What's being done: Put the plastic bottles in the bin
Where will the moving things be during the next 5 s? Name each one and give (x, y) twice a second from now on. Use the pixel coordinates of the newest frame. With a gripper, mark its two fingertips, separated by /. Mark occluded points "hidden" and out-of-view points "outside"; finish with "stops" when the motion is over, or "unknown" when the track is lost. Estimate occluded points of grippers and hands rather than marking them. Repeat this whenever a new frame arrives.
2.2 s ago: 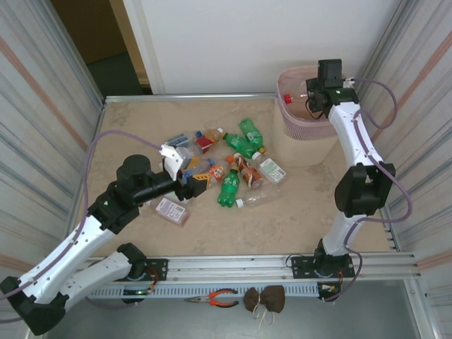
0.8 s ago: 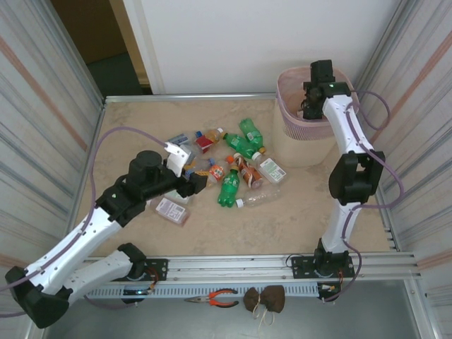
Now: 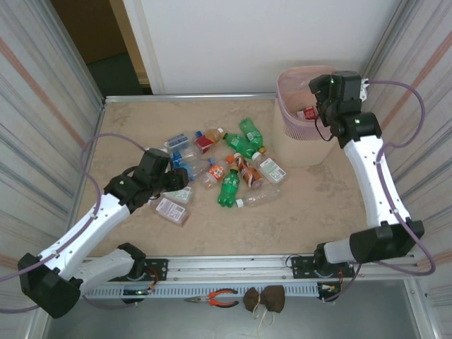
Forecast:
square clear bottle with pink label: (169, 210) (169, 210) (169, 210) (167, 208) (166, 207) (167, 200) (176, 185) (194, 182) (207, 182) (212, 178) (214, 174)
robot's left gripper: (167, 178)/(184, 176) (147, 199)/(161, 190) (146, 206)/(155, 195) (149, 207)/(157, 197) (150, 208)/(156, 199) (145, 190)/(152, 182) (161, 159)/(166, 158) (189, 149)/(192, 159) (210, 159)/(209, 175) (214, 152)/(214, 168) (211, 144)/(213, 167)
robot's right gripper: (318, 85)/(327, 106) (324, 98)/(335, 118) (323, 98)/(334, 117) (325, 101)/(336, 120) (323, 104)/(334, 122) (293, 101)/(308, 111) (241, 127)/(255, 120) (220, 170)/(223, 146) (213, 194)/(208, 162) (210, 191)/(206, 167) (209, 187)/(207, 167)

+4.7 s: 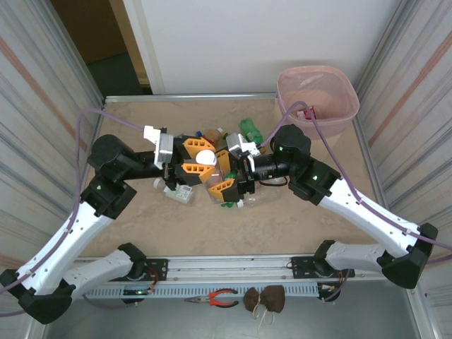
square clear bottle with pink label: (213, 177) (215, 172) (252, 112) (296, 76) (307, 86) (299, 104) (297, 115) hidden hidden hidden hidden
robot's left gripper: (214, 152)/(214, 167) (205, 138)/(209, 165) (195, 138)/(206, 162) (195, 142)/(206, 163) (196, 145)/(207, 164) (195, 149)/(207, 166) (189, 153)/(202, 167) (183, 153)/(197, 165) (180, 156)/(195, 166) (174, 168)/(190, 172) (150, 182)/(164, 175)
robot's right gripper: (210, 189)/(207, 168) (210, 181)/(211, 161) (244, 119)/(256, 107) (285, 77)/(302, 75) (297, 86)/(313, 85) (289, 113)/(303, 114) (284, 127)/(297, 128) (284, 120)/(302, 122) (296, 107)/(316, 108) (311, 103)/(333, 106) (299, 111)/(321, 111)

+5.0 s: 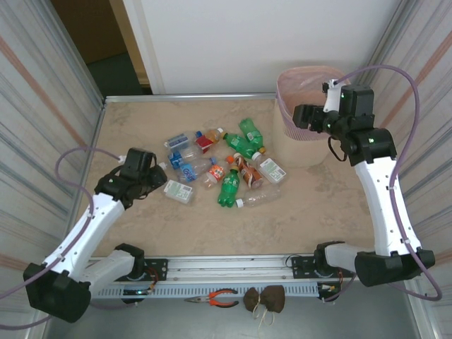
square clear bottle with pale green label: (175, 191) (175, 191) (175, 191) (175, 191) (175, 189) (170, 182) (174, 162) (201, 159) (223, 171) stops
robot's left gripper: (148, 183)/(161, 176) (145, 193)/(153, 183) (153, 192)/(161, 177) (157, 191)/(163, 178) (159, 188)/(163, 179) (152, 175)/(156, 166) (158, 142)/(163, 138) (196, 131)/(199, 141) (223, 149)/(221, 164) (224, 153)/(222, 169) (223, 155)/(220, 172)
robot's right gripper: (298, 111)/(320, 112) (285, 114)/(307, 112) (280, 113)/(303, 110) (280, 112)/(304, 109) (283, 113)/(307, 109) (279, 117)/(301, 111) (253, 134)/(269, 120) (234, 156)/(242, 132) (227, 187)/(224, 152) (224, 188)/(221, 158) (224, 186)/(222, 163)

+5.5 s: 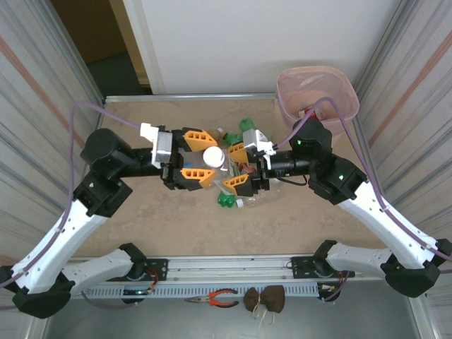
square clear bottle with pale green label: (225, 172) (249, 112) (304, 74) (326, 90) (325, 106) hidden hidden hidden hidden hidden hidden
robot's left gripper: (216, 146)/(215, 173) (185, 145)/(194, 173) (193, 147)/(203, 170) (202, 148)/(212, 169) (204, 150)/(213, 170) (203, 150)/(212, 169) (202, 149)/(213, 167) (212, 152)/(222, 167) (226, 163)/(234, 175) (233, 173)/(242, 183) (226, 179)/(239, 186)
robot's right gripper: (224, 181)/(224, 159) (244, 117)/(256, 102) (298, 78)/(316, 72) (316, 92)/(333, 89) (315, 121)/(330, 119) (311, 128)/(328, 128) (313, 122)/(334, 121) (318, 100)/(342, 99) (315, 106)/(339, 108) (315, 117)/(338, 119) (296, 128)/(318, 128)

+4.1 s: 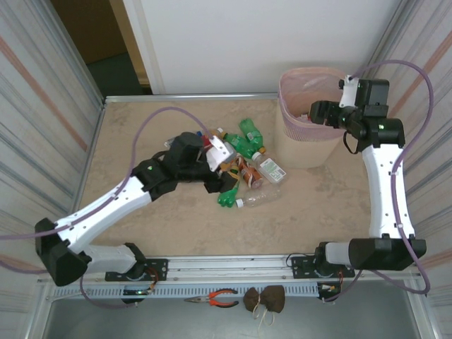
green bottle with yellow cap: (229, 188) (229, 188) (229, 188) (229, 188) (228, 188) (228, 186) (225, 176) (243, 156) (247, 156) (245, 163) (246, 164)
robot's left gripper: (230, 166)/(238, 179) (231, 173)/(241, 183) (225, 180)/(238, 187) (220, 188)/(236, 194) (220, 189)/(236, 196) (223, 187)/(235, 192) (221, 175)/(233, 180) (240, 158)/(248, 170) (246, 153)/(248, 171) (247, 161)/(246, 181) (249, 163)/(248, 184)
robot's right gripper: (315, 109)/(339, 112) (314, 119)/(336, 121) (294, 129)/(316, 128) (293, 130)/(316, 128) (293, 130)/(316, 127) (292, 130)/(315, 128) (291, 129)/(314, 127) (278, 124)/(295, 116) (263, 155)/(272, 130) (246, 179)/(247, 152) (244, 179)/(246, 155)

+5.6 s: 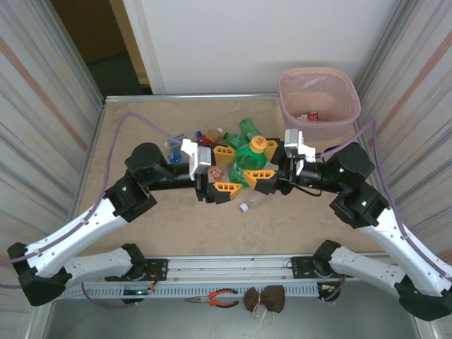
green bottle with yellow cap: (249, 161) (284, 113) (312, 81) (309, 91) (302, 102) (303, 107) stops
robot's left gripper: (240, 159)/(242, 186) (227, 161)/(233, 186) (224, 163)/(231, 188) (218, 165)/(226, 189) (215, 165)/(224, 188) (214, 165)/(223, 188) (214, 166)/(224, 188) (231, 169)/(241, 187) (242, 177)/(252, 191) (237, 199)/(247, 211) (239, 205)/(245, 212)
robot's right gripper: (246, 170)/(249, 150) (279, 101)/(293, 92) (313, 74)/(326, 80) (314, 81)/(319, 94) (302, 99)/(304, 112) (301, 102)/(303, 119) (309, 88)/(310, 110) (330, 79)/(330, 103) (366, 90)/(366, 115) (380, 108)/(377, 132) (381, 114)/(378, 138)

